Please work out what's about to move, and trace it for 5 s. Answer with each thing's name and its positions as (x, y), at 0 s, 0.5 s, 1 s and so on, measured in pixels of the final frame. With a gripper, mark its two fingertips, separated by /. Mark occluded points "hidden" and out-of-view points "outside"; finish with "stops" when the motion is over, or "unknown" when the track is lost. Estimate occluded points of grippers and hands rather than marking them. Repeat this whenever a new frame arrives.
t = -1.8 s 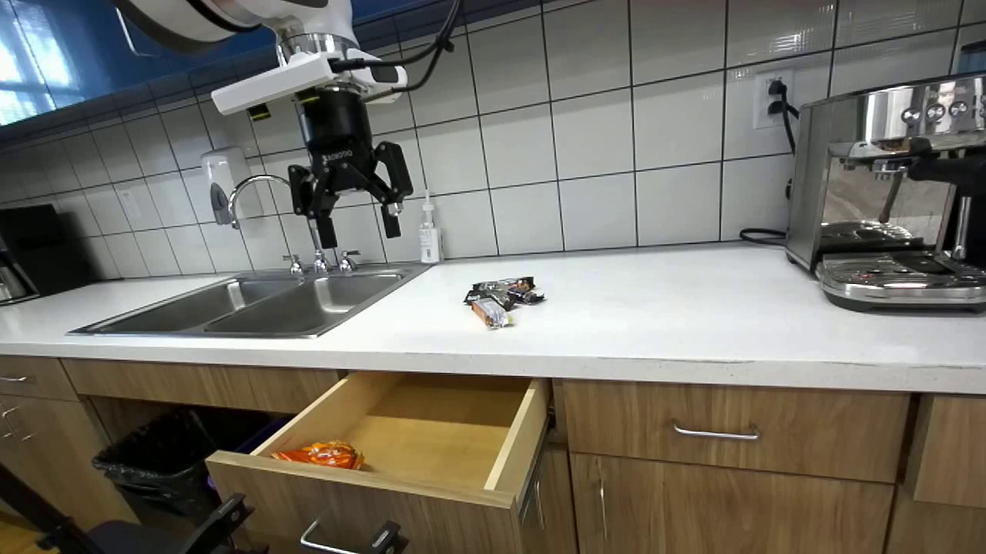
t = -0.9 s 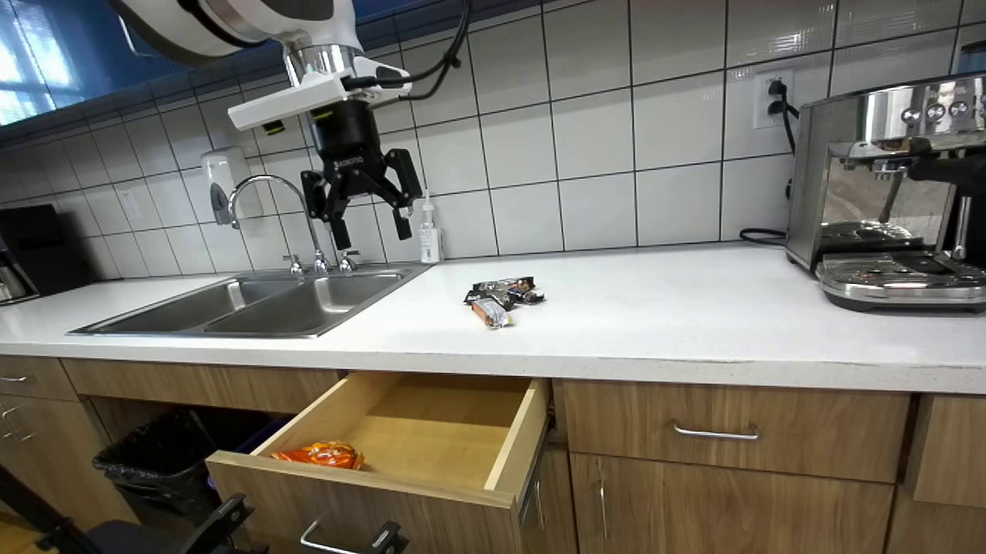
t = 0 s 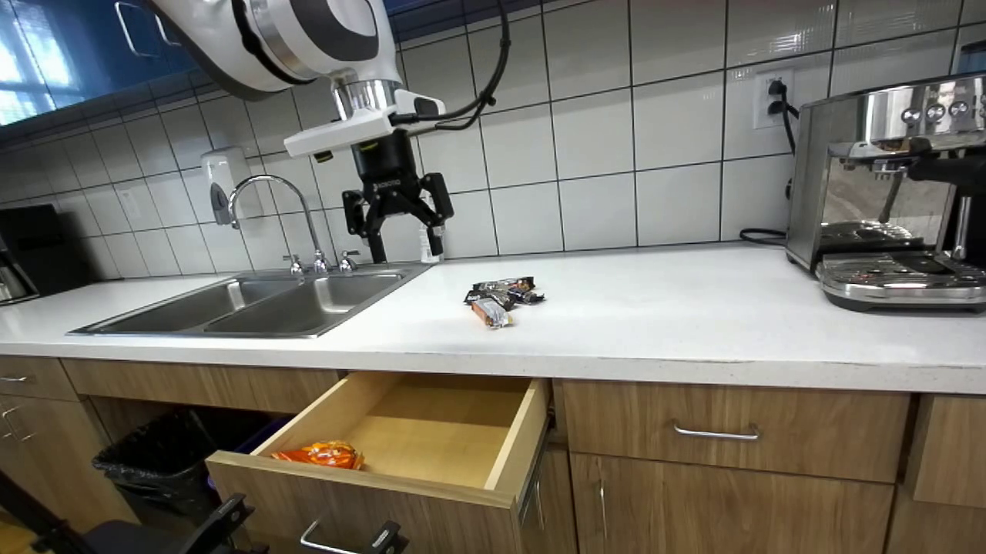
gripper: (438, 254)/(383, 262) (463, 260)/(409, 268) (479, 266)/(427, 275) (489, 274)/(438, 283) (496, 281)/(446, 290) (499, 290)/(450, 299) (503, 294)/(455, 302) (507, 298)/(460, 305) (510, 303)/(464, 309) stops

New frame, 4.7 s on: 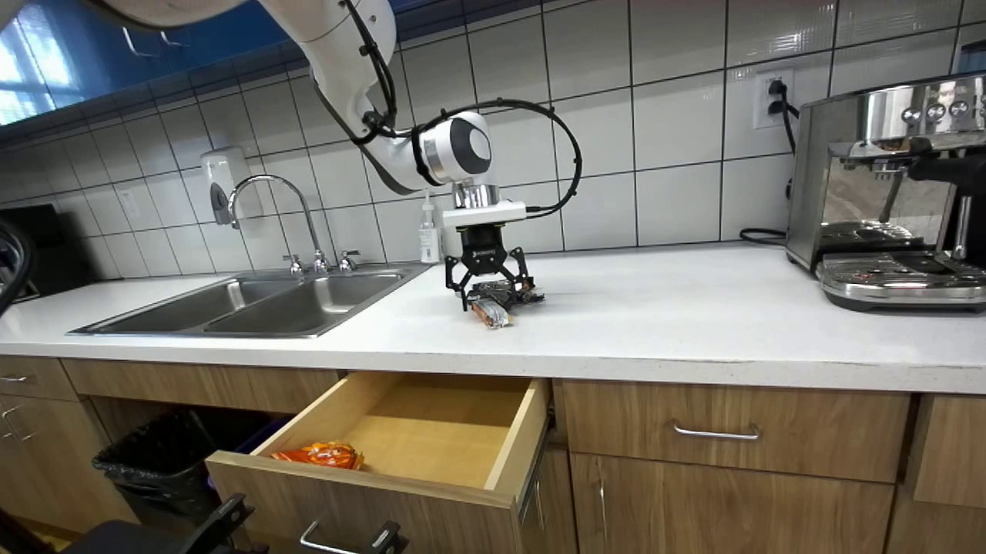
silver and orange snack bar: (488, 312) (489, 312) (492, 312) (488, 312) (479, 306) (465, 306) (449, 315) (430, 339) (416, 365) (415, 386) (420, 400)
gripper: (514, 305)/(469, 312) (514, 307)/(474, 313) (505, 313)/(484, 316) (501, 313)/(481, 316) (492, 309)/(471, 311) (479, 306)/(457, 309) (465, 316)/(440, 319) (449, 336)/(422, 340) (434, 364)/(406, 369) (434, 385)/(404, 392) (438, 396)/(408, 403)

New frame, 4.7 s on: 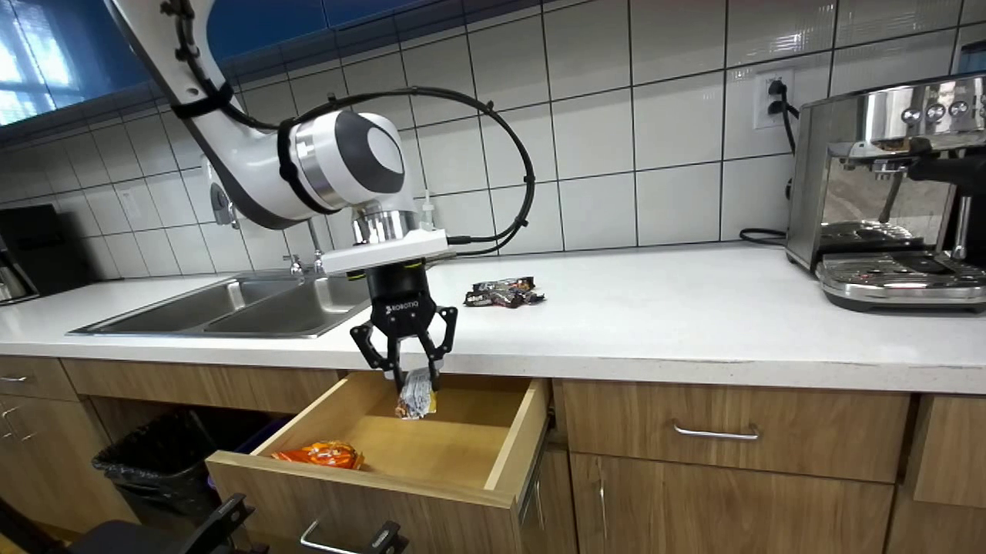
silver and orange snack bar: (416, 392) (422, 404) (427, 417) (435, 426) (449, 437) (465, 461) (473, 472) stops
gripper: (435, 390)/(406, 397) (441, 400)/(410, 407) (447, 414)/(416, 421) (452, 425)/(422, 431) (466, 426)/(436, 432) (476, 428)/(445, 435) (492, 414)/(430, 428) (494, 394)/(431, 409) (496, 362)/(435, 378) (502, 335)/(443, 352) (510, 310)/(454, 328)

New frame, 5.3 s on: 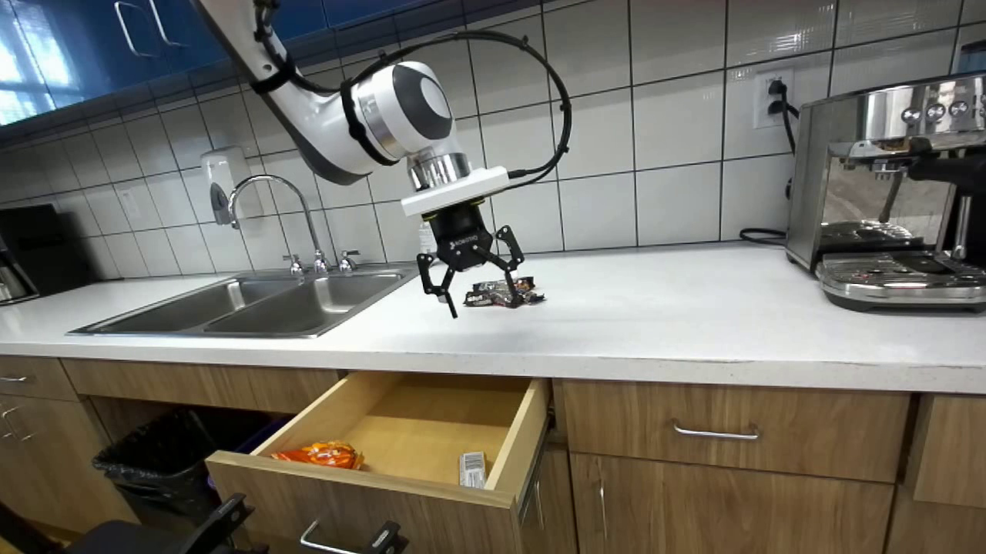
gripper: (513, 298)/(459, 318) (515, 286)/(466, 305) (509, 281)/(463, 300) (504, 278)/(462, 296) (503, 274)/(464, 291) (503, 274)/(464, 291) (497, 277)/(460, 296) (496, 283)/(461, 302) (501, 283)/(468, 301) (501, 287)/(470, 304) (500, 291)/(469, 305)

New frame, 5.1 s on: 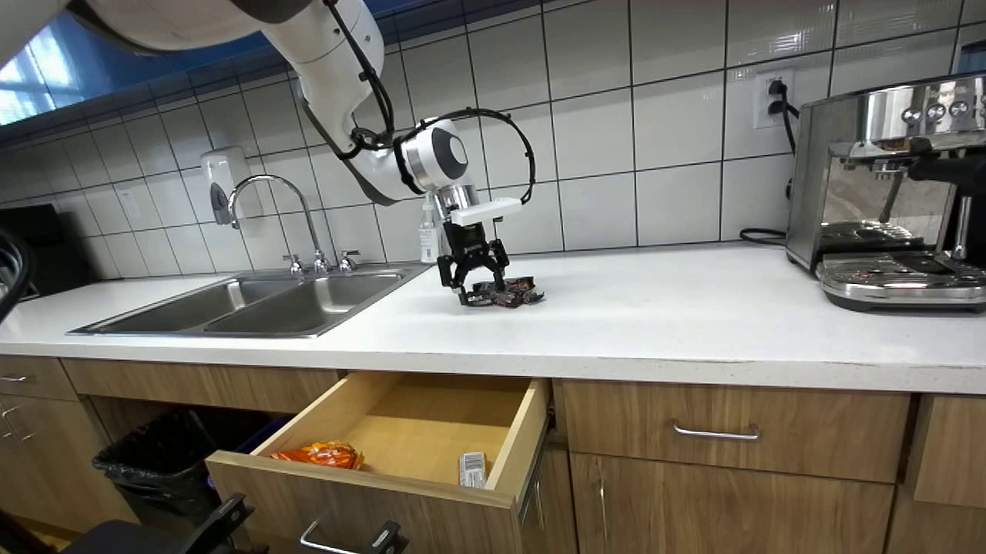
dark brown snack bar: (491, 299) (491, 299) (491, 299) (490, 300) (488, 302) (488, 302) (485, 302) (481, 305) (475, 307) (466, 309) (456, 313)
gripper: (500, 291)/(469, 305) (501, 293)/(469, 306) (500, 295)/(469, 307) (499, 304)/(467, 316) (500, 305)/(468, 317) (502, 302)/(470, 313) (498, 307)/(477, 315) (490, 312)/(484, 314) (487, 313)/(482, 315) (480, 313)/(474, 316) (468, 320)/(462, 323)

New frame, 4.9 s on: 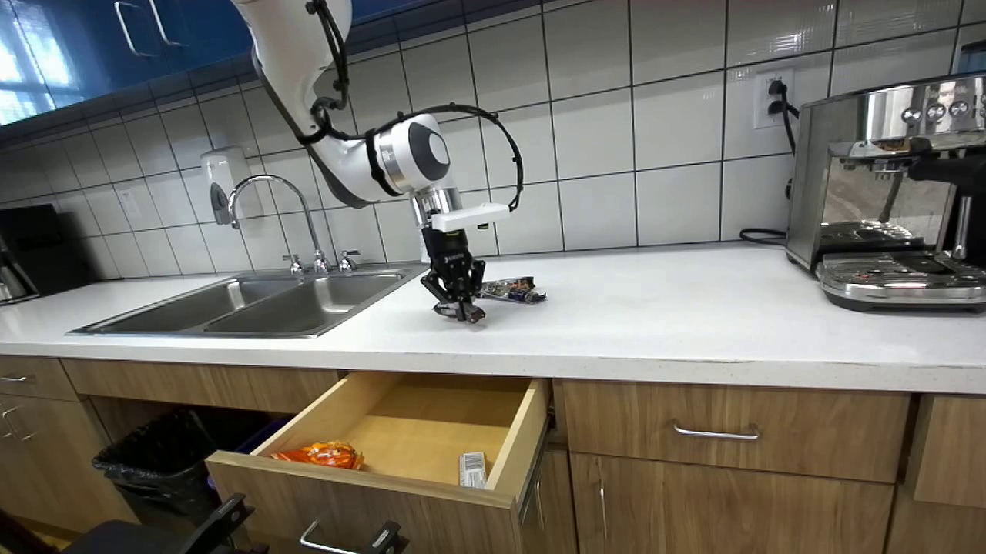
dark brown snack bar: (459, 311) (446, 318) (429, 326) (412, 333) (406, 351) (411, 367) (426, 378) (435, 396) (439, 421) (446, 447) (451, 469)
gripper: (471, 318)/(465, 321) (458, 324)/(452, 327) (437, 334)/(430, 337) (422, 340)/(415, 344) (417, 355)/(408, 359) (423, 377)/(414, 381) (441, 381)/(433, 386) (446, 403)/(438, 409) (453, 425)/(444, 430) (458, 433)/(450, 438) (474, 414)/(440, 438)

